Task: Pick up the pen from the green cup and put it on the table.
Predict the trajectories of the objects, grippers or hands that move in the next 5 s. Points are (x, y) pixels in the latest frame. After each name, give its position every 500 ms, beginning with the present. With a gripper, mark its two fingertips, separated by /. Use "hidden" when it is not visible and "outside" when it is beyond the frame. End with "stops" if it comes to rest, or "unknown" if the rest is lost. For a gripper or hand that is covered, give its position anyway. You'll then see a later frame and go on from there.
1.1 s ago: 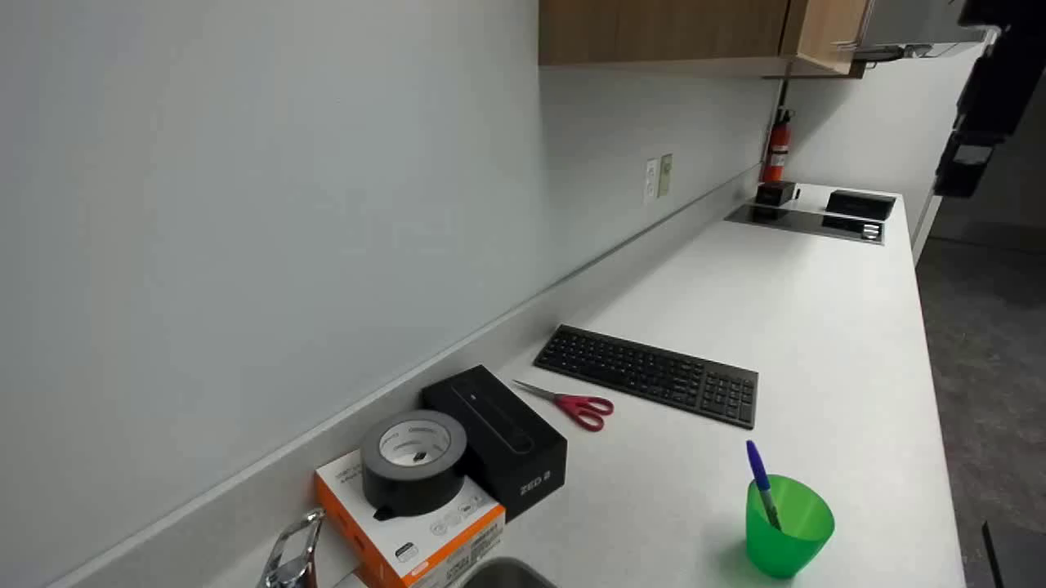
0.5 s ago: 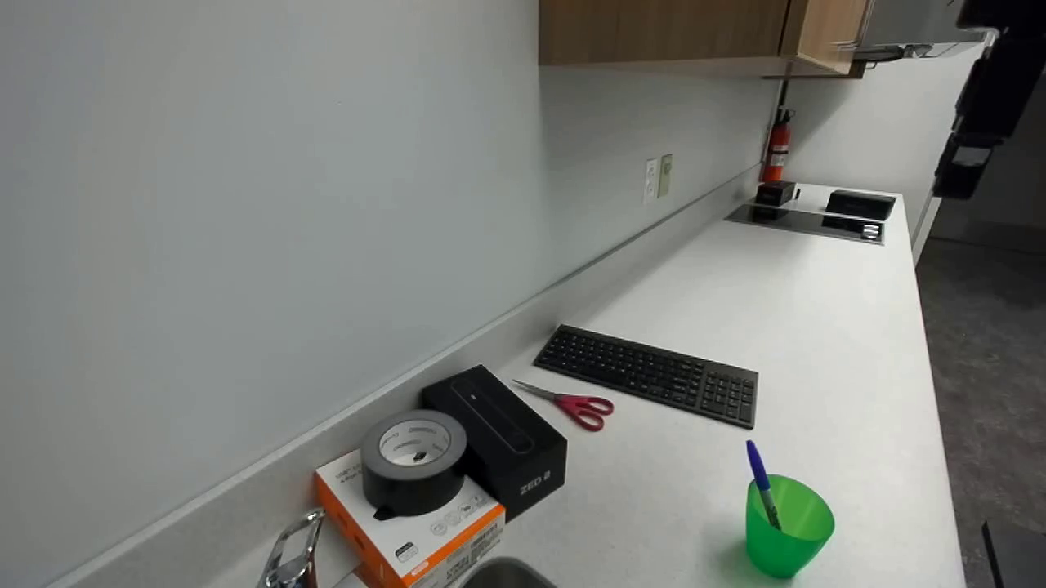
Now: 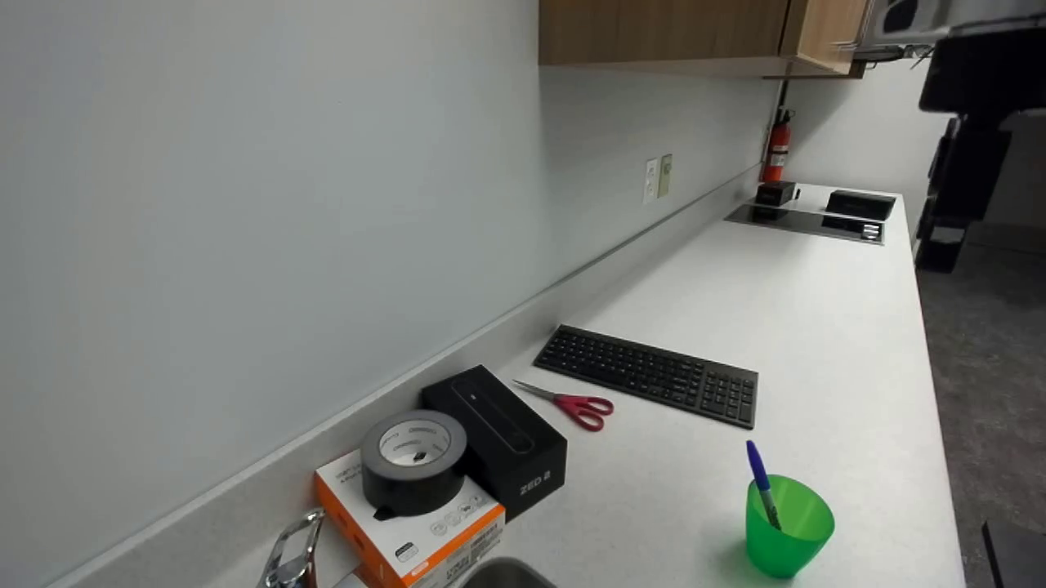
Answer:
pen with blue cap: (768, 497) (768, 497) (768, 497) (768, 497) (768, 497) (769, 497) (770, 498) (799, 474) (831, 494) (775, 568) (725, 582)
black robot gripper: (933, 269)/(922, 242) (905, 369)/(896, 322) (874, 404)/(868, 358) (815, 445)/(816, 411) (781, 468)/(786, 443) (764, 470)/(769, 451) (747, 472)/(752, 459) (771, 438)/(776, 428) (794, 448)/(801, 437) (744, 546)/(750, 535) (698, 565)/(695, 546)

